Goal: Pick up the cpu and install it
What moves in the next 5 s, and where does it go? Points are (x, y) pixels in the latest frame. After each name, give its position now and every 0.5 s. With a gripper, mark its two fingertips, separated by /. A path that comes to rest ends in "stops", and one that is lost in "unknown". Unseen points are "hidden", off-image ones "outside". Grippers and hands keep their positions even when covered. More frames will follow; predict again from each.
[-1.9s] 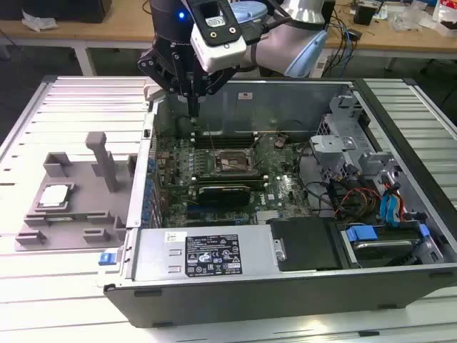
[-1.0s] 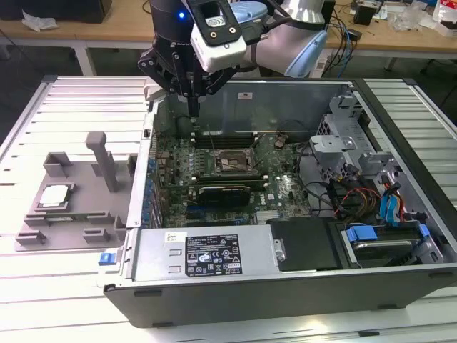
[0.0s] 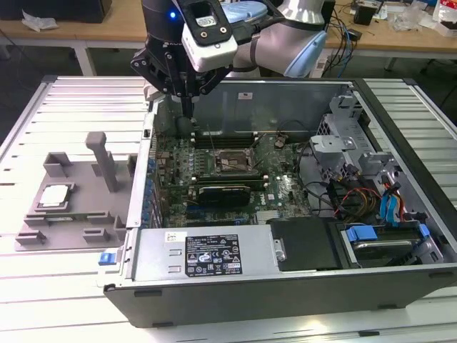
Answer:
gripper: (189, 119)/(189, 119) (184, 119)/(183, 119) (181, 119)/(180, 119) (177, 119)/(177, 119) (172, 119)/(172, 119) (167, 119)/(167, 119) (162, 119)/(162, 119) (155, 119)/(155, 119) (151, 119)/(151, 119) (147, 119)/(147, 119) (142, 120)/(142, 120)

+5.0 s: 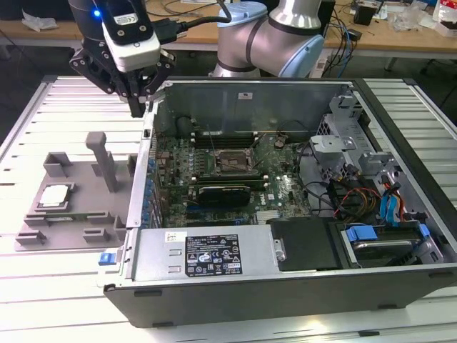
gripper: (142, 120)/(142, 120) (140, 120)/(139, 120) (136, 120)/(135, 120) (129, 120)/(129, 120) (123, 120)/(122, 120) (117, 120)/(116, 120) (112, 120)/(111, 120) (104, 120)/(103, 120) (100, 120)/(99, 120) (95, 121)/(95, 121) (91, 122)/(90, 122)

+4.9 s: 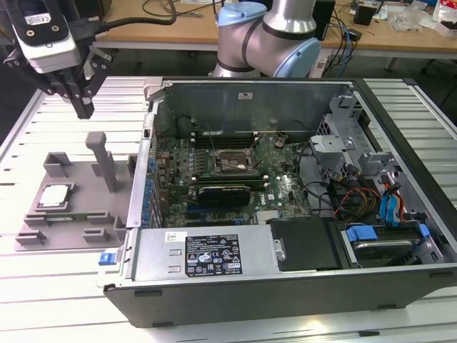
gripper: (92, 121)/(92, 121) (87, 125)/(86, 125) (79, 129)/(79, 129) (75, 133)/(75, 133) (71, 135)/(70, 135) (69, 136)/(68, 136) (68, 137)/(68, 137) (67, 140)/(67, 140) (63, 144)/(63, 144) (60, 148)/(59, 148) (55, 152)/(55, 152)

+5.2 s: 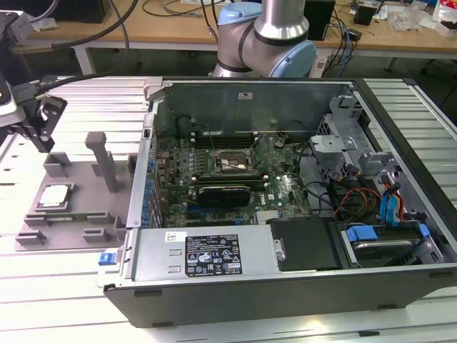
gripper: (53, 154)/(53, 154) (53, 155)/(52, 155) (52, 155)/(52, 155) (52, 155)/(52, 155) (50, 156)/(50, 156) (48, 156)/(48, 156) (46, 157)/(46, 157) (46, 158)/(45, 158) (45, 160)/(45, 160) (47, 163)/(46, 163) (47, 165)/(47, 165)

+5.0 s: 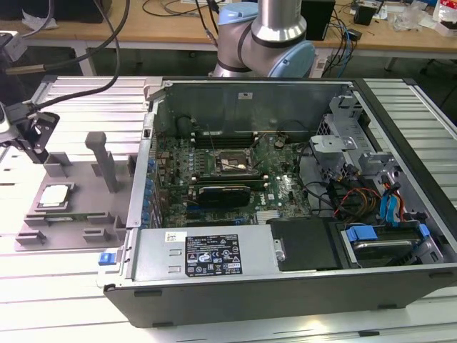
gripper: (47, 165)/(47, 165) (48, 166)/(48, 166) (48, 168)/(48, 168) (49, 170)/(48, 170) (49, 173)/(49, 173) (50, 174)/(49, 174) (50, 176)/(50, 176) (51, 179)/(51, 179) (53, 184)/(52, 184) (55, 190)/(55, 190) (56, 192)/(56, 192)

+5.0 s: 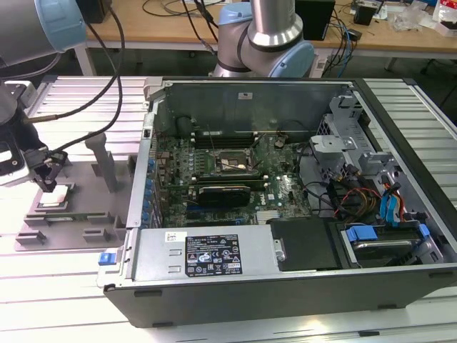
gripper: (56, 192)/(56, 192) (57, 192)/(55, 192) (65, 192)/(46, 192) (68, 192)/(44, 193) (69, 192)/(43, 193) (71, 193)/(43, 194) (72, 195)/(44, 196) (72, 197)/(45, 198) (73, 197)/(45, 199) stops

